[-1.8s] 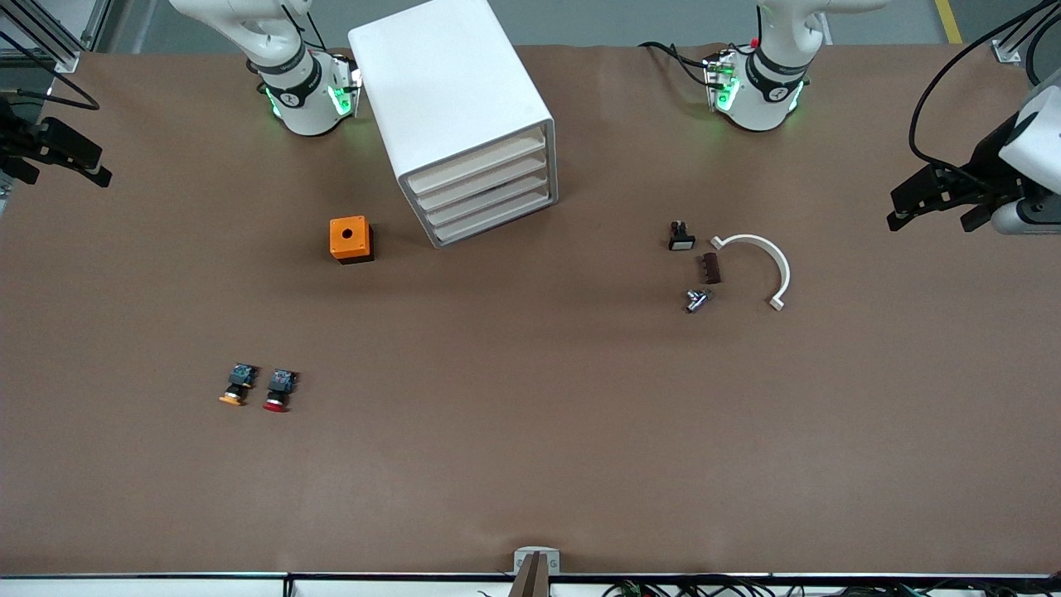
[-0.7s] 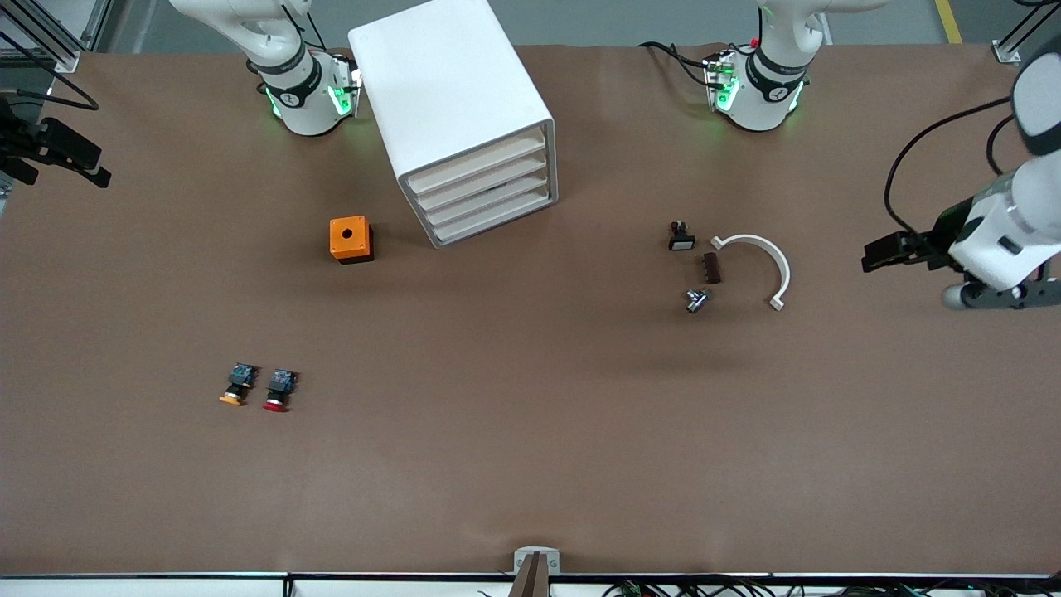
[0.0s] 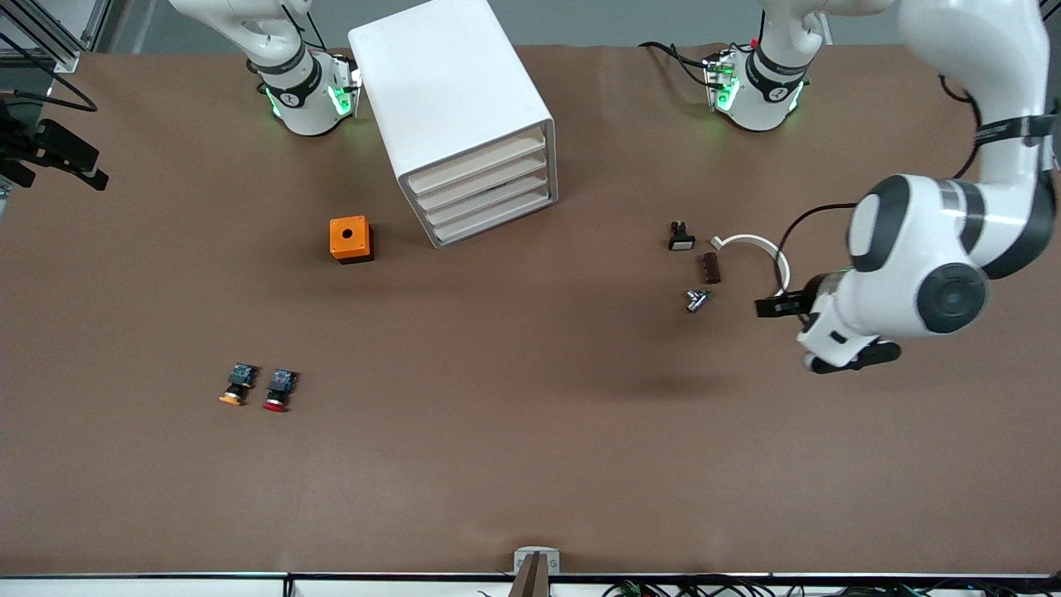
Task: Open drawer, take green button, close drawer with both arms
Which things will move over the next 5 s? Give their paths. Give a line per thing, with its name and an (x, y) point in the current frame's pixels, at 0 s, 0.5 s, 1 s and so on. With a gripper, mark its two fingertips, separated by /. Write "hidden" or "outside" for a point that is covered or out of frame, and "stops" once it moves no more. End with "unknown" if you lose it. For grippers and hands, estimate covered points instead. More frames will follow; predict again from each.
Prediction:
white drawer: (462, 148) (462, 148) (462, 148) (462, 148) (462, 148) (462, 148) (462, 148) (462, 148) (469, 161) (477, 177) (486, 199)
robot's left gripper: (761, 305)/(812, 295) (635, 308)/(672, 274) (570, 295)/(589, 251) (548, 280)/(552, 238) (536, 244)/(537, 213) (530, 214)/(531, 194) (523, 198)/(523, 181) (519, 182)/(518, 174) (519, 180)/(519, 177) (532, 204)/(532, 201) (542, 229)/(541, 224)
robot's right gripper: (35, 182)/(103, 185) (29, 184)/(98, 187) (28, 183)/(98, 187) (29, 183)/(98, 186) (44, 192)/(111, 195) (91, 250)/(151, 253) (93, 250)/(153, 256) (158, 235)/(210, 258) (255, 216)/(300, 250) (337, 217)/(372, 255) (419, 200)/(447, 240)

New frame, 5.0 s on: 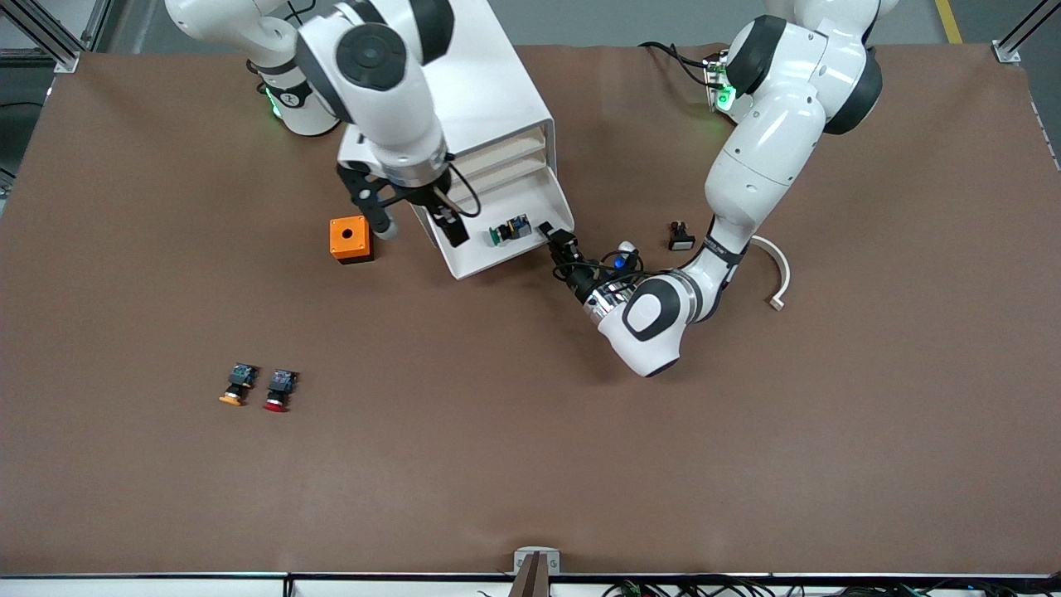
green push button: (511, 229) (511, 229) (511, 229) (511, 229) (511, 229) (511, 229) (512, 230) (481, 263) (416, 314) (344, 372) (324, 395)
robot's left gripper: (542, 229)/(541, 224) (545, 243)/(544, 222) (554, 264)/(560, 236) (564, 281)/(586, 244) (576, 312)/(605, 277) (587, 350)/(621, 317) (578, 361)/(615, 332) (572, 366)/(613, 342) (555, 353)/(596, 333) (524, 325)/(565, 307) (497, 298)/(539, 282)
robot's right gripper: (428, 200)/(456, 241) (497, 208)/(519, 246) (501, 213)/(522, 250) (511, 214)/(531, 249) (514, 214)/(533, 247) (515, 218)/(530, 245) (518, 225)/(526, 238) (501, 236)/(512, 248) (416, 303)/(433, 312) (338, 354)/(355, 359) (324, 371)/(340, 375)

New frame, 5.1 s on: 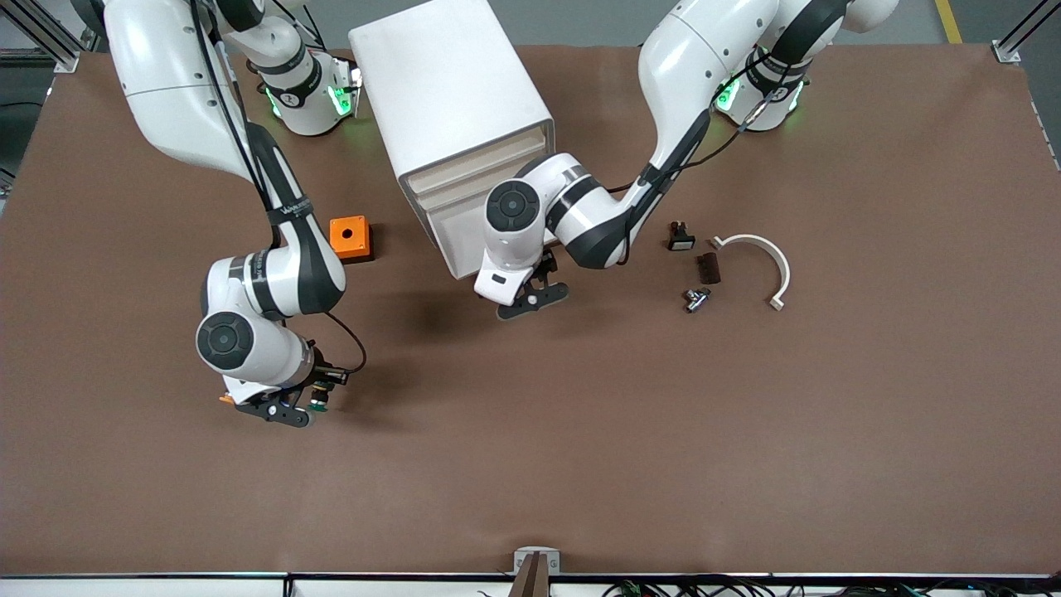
white drawer: (487, 201) (487, 200) (477, 182) (470, 167) (464, 152) stops
robot's left gripper: (495, 293)/(536, 278) (486, 274)/(526, 258) (477, 257)/(515, 239) (469, 246)/(506, 226) (465, 235)/(499, 213) (462, 231)/(496, 208) (463, 237)/(497, 213) (509, 275)/(549, 250) (630, 285)/(678, 260) (752, 277)/(809, 260) (805, 277)/(866, 266)
robot's right gripper: (320, 373)/(336, 377) (317, 379)/(332, 382) (317, 378)/(342, 384) (288, 368)/(333, 376) (156, 326)/(211, 325) (104, 304)/(164, 302) (84, 274)/(149, 272) (66, 274)/(135, 272) (46, 231)/(116, 229) (40, 217)/(110, 214) (45, 204)/(112, 207)

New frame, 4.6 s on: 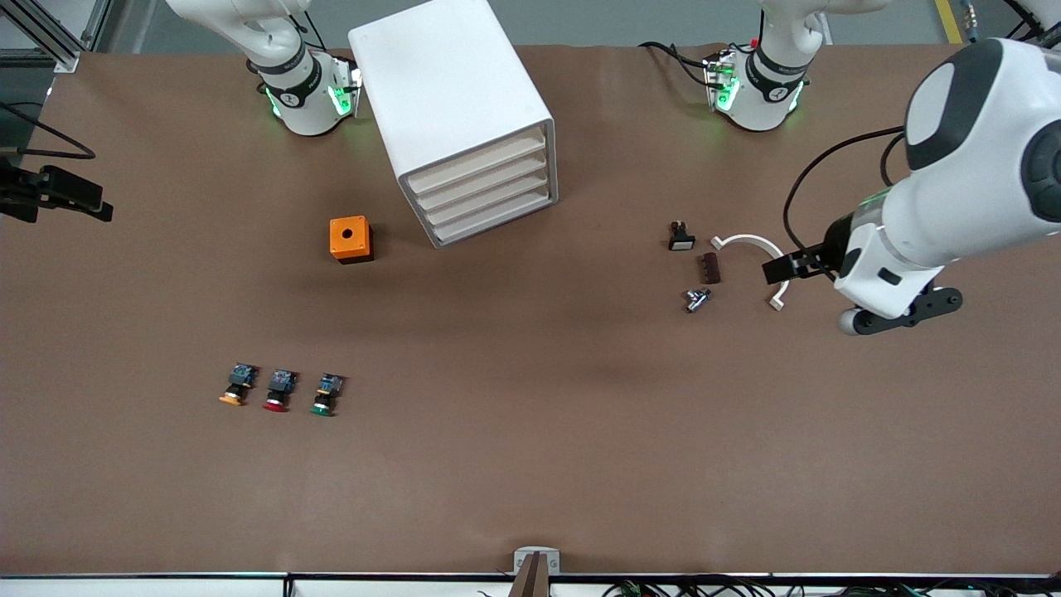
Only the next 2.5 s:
robot's left gripper: (770, 276)/(828, 261) (822, 275)/(885, 265) (889, 253)/(954, 244) (908, 237)/(971, 229) (927, 243)/(994, 235) (936, 260)/(1007, 254)
robot's right gripper: (39, 215)/(108, 214) (46, 198)/(112, 201) (46, 196)/(113, 198) (41, 194)/(109, 196) (30, 184)/(101, 183) (24, 184)/(98, 181)

